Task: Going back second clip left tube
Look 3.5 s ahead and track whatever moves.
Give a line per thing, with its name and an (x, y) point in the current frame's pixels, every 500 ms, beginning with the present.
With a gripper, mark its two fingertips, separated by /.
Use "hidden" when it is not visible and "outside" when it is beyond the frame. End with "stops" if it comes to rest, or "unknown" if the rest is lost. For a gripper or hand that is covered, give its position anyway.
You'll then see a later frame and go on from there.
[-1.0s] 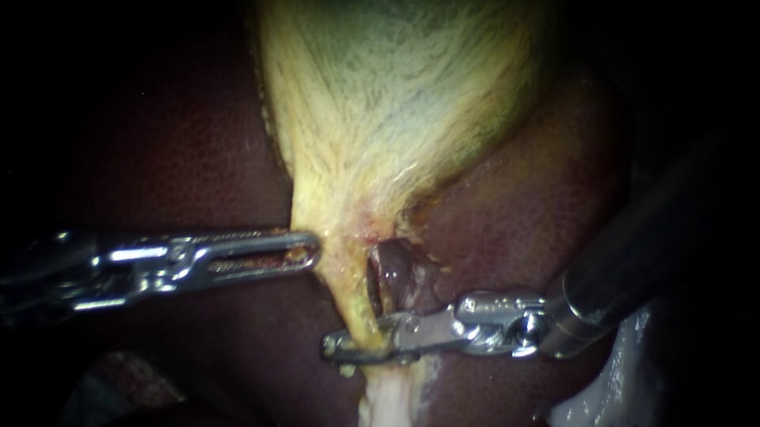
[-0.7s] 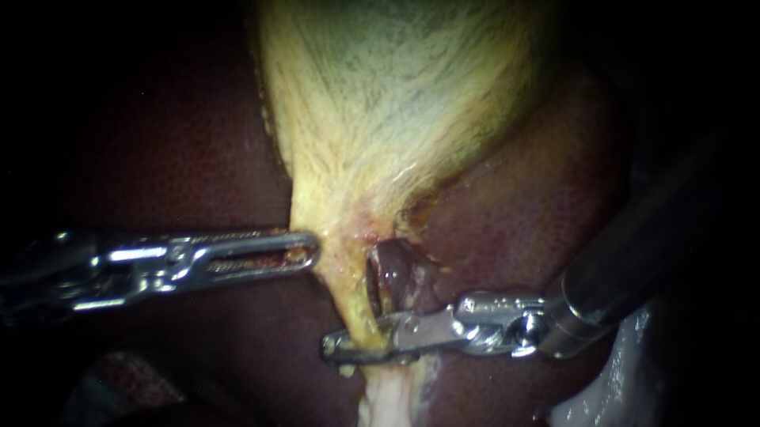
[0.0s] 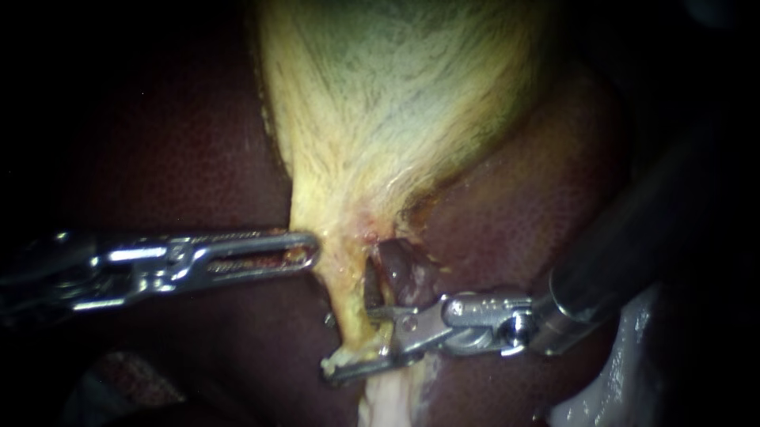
white surgical clip: (353, 357) (349, 359) (337, 368) (357, 339) (354, 345) (356, 343) (360, 340) (363, 338)
left gripper: (317, 243)/(315, 256) (316, 243)/(313, 256) (317, 243)/(315, 256) (316, 243)/(313, 256) (313, 243)/(311, 256) (320, 243)/(318, 256) (344, 243)/(342, 256) (366, 242)/(363, 255)
right gripper: (328, 319)/(329, 378) (321, 316)/(323, 382) (299, 353)/(312, 419) (353, 300)/(338, 364) (392, 285)/(397, 353) (433, 256)/(439, 330) (454, 246)/(460, 321) (457, 248)/(463, 321)

